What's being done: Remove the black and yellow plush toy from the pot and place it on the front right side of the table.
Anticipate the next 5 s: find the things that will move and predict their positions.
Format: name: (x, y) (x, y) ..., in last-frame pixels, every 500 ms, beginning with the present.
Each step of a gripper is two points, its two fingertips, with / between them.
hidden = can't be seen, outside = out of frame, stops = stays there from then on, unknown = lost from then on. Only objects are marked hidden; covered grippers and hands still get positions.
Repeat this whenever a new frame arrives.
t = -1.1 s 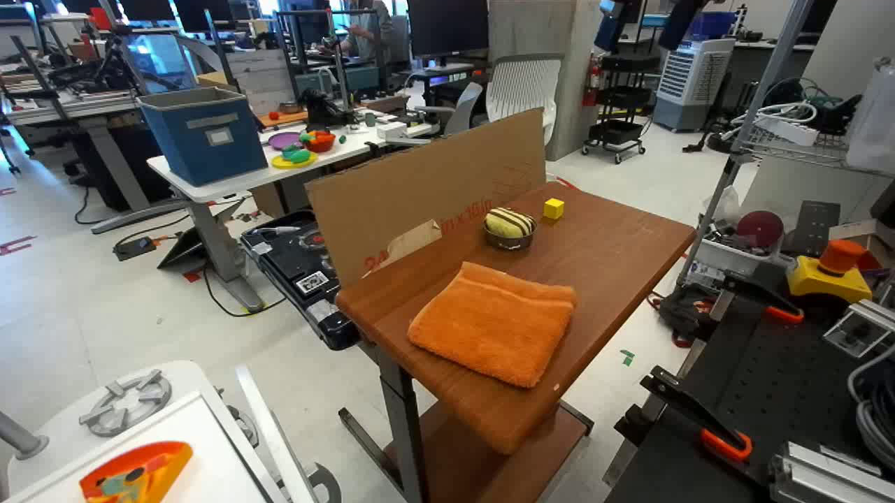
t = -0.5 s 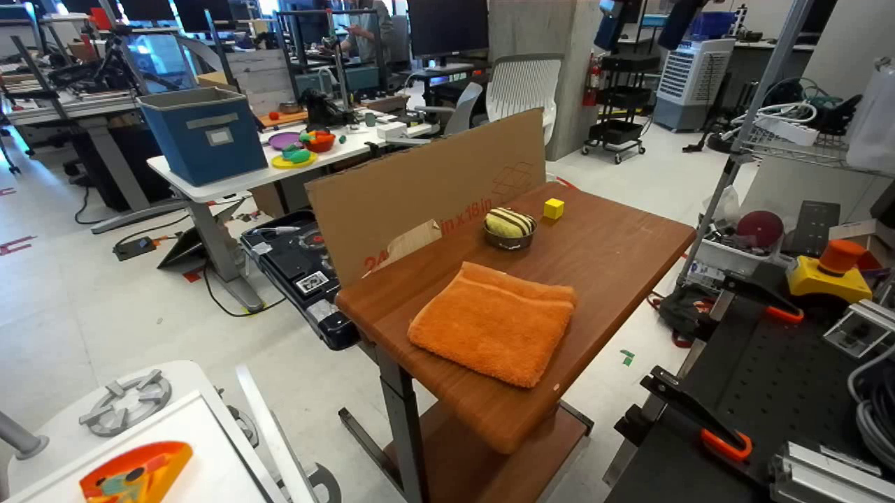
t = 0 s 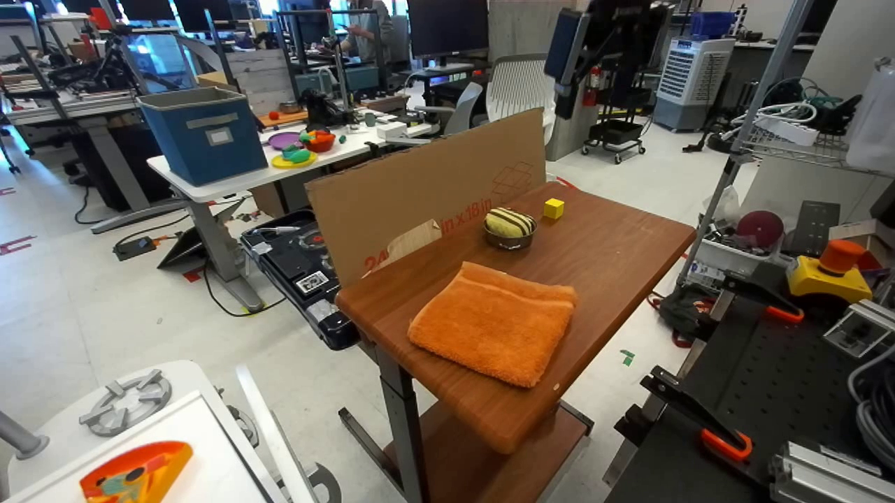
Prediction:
black and yellow plush toy: (509, 224) (509, 224) (509, 224) (509, 224) (509, 224) (512, 224) (550, 208) (589, 192) (622, 191) (633, 212) (636, 214)
gripper: (617, 100)/(567, 113) (564, 162)/(523, 180) (534, 185)/(497, 202) (532, 201)/(496, 219) (526, 217)/(498, 232) (517, 223)/(509, 228) (518, 190)/(513, 193) (585, 167)/(580, 170) (632, 190)/(628, 192) (642, 217)/(638, 219) (654, 187)/(633, 200)

